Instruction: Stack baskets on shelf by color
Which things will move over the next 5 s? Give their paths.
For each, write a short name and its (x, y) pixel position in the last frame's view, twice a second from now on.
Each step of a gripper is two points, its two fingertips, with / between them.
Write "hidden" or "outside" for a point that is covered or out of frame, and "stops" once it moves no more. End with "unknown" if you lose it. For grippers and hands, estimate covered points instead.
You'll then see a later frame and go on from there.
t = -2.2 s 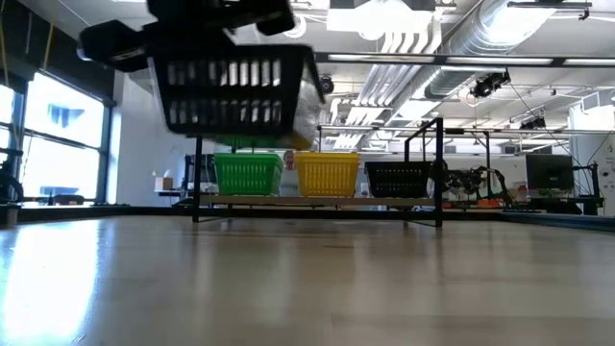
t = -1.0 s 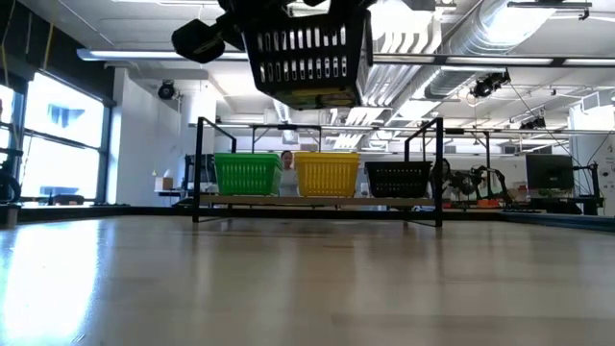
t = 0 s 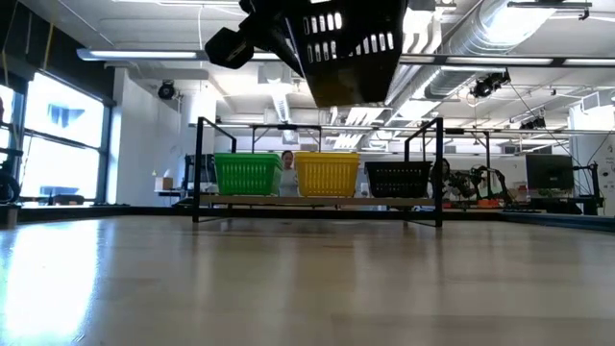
black slotted plastic basket: (346, 46) (379, 57) (405, 60) (408, 29) (409, 7) (397, 31) (389, 75) (387, 115) (394, 140) (395, 148) (395, 152)
robot's left gripper: (306, 75)/(311, 71) (303, 84)/(316, 73) (298, 59)/(307, 48) (282, 32)/(289, 22) (276, 24)/(283, 14) stops
robot's right gripper: (341, 66)/(341, 66) (369, 75)/(369, 75) (404, 76)/(404, 76) (404, 48)/(404, 48) (410, 4)/(410, 4) (388, 30)/(388, 30) (385, 88)/(385, 88) (380, 127)/(380, 127) (392, 152)/(392, 152) (391, 161)/(391, 161) (391, 163)/(391, 163)

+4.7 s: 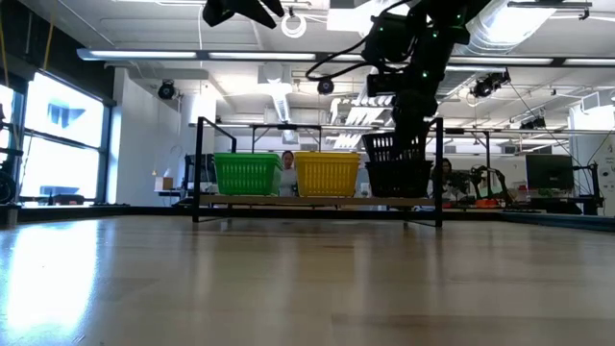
black slotted plastic basket: (395, 152) (395, 152) (399, 163) (399, 168) (399, 172) stops
robot's left gripper: (275, 26)/(282, 18) (275, 26)/(282, 18) (275, 26)/(282, 18) (275, 26)/(282, 17) (275, 26)/(282, 17) (271, 30)/(277, 24) (258, 42)/(263, 38) (251, 50)/(253, 47) (245, 55)/(247, 53) stops
robot's right gripper: (391, 163)/(391, 163) (391, 163)/(391, 163) (388, 145)/(389, 145) (388, 159)/(390, 158) (383, 130)/(385, 130) (395, 108)/(400, 109) (419, 105)/(428, 108) (437, 121)/(447, 125) (439, 150)/(449, 154) (445, 160)/(455, 164) (433, 170)/(441, 177)

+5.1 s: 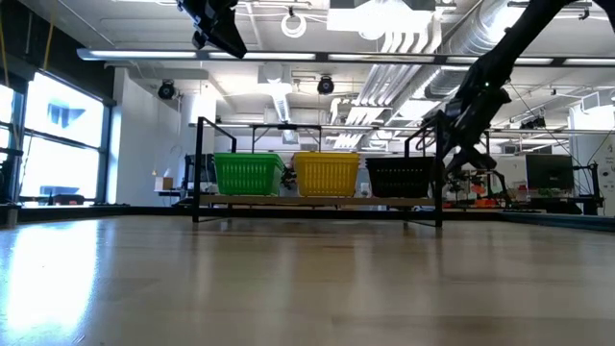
robot's left gripper: (243, 57)/(246, 54) (243, 57)/(246, 54) (243, 57)/(246, 54) (243, 57)/(245, 54) (242, 58)/(245, 55) (242, 69)/(244, 65) (247, 69)/(247, 64) (253, 32)/(252, 24) outside outside outside
robot's right gripper: (432, 171)/(440, 178) (427, 176)/(436, 184) (428, 181)/(438, 187) (411, 179)/(420, 186) (422, 179)/(431, 184) (426, 140)/(436, 144) (380, 93)/(387, 100) (349, 56)/(354, 66) outside/(366, 6) outside/(399, 1) outside

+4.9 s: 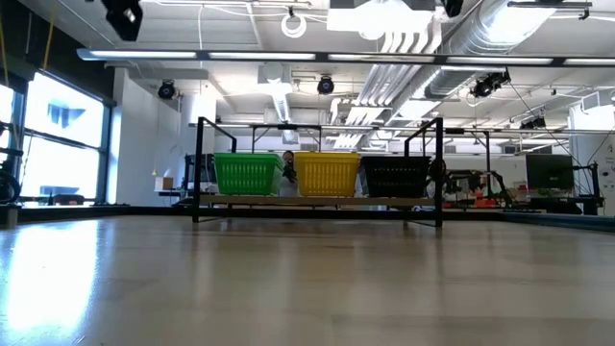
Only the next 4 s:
robot's left gripper: outside (153, 34)/(144, 21) (159, 78)/(153, 67) (166, 88)/(164, 78) stops
robot's right gripper: outside outside (483, 6)/(481, 15) (485, 55)/(485, 55) (476, 88)/(476, 88) (475, 117)/(475, 117) (471, 123)/(471, 123) stops

